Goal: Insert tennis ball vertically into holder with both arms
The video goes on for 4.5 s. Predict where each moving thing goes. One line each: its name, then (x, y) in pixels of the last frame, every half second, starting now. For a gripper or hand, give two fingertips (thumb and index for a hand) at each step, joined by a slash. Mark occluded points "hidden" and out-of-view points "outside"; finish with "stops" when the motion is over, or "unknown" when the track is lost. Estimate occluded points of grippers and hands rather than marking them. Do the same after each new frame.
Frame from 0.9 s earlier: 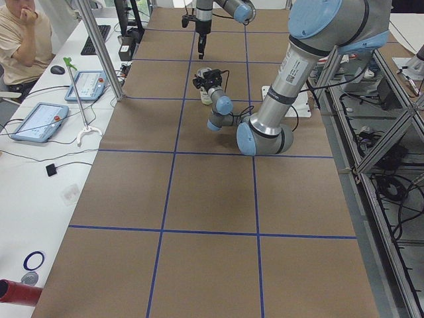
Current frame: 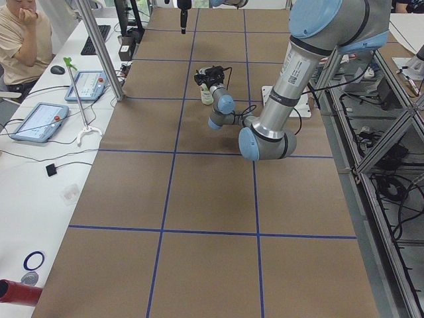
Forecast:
human hand: (22, 11)/(27, 9) (26, 11)/(31, 9) (29, 11)/(35, 9) (31, 12)/(36, 10) (32, 13)/(37, 11) (32, 13)/(37, 11) (32, 13)/(37, 11) (35, 17)/(40, 15) (39, 24)/(44, 21) (43, 30)/(48, 27)
robot's left gripper: (197, 71)/(213, 67) (194, 70)/(210, 66) (177, 87)/(193, 82) (147, 121)/(165, 113) (131, 156)/(149, 141) (143, 204)/(156, 184) (173, 225)/(177, 202) (181, 229)/(183, 205) (179, 229)/(182, 205) (177, 226)/(180, 203)
robot's right gripper: (183, 34)/(184, 27) (181, 20)/(180, 13) (182, 7)/(180, 0) (194, 3)/outside (202, 6)/outside stops

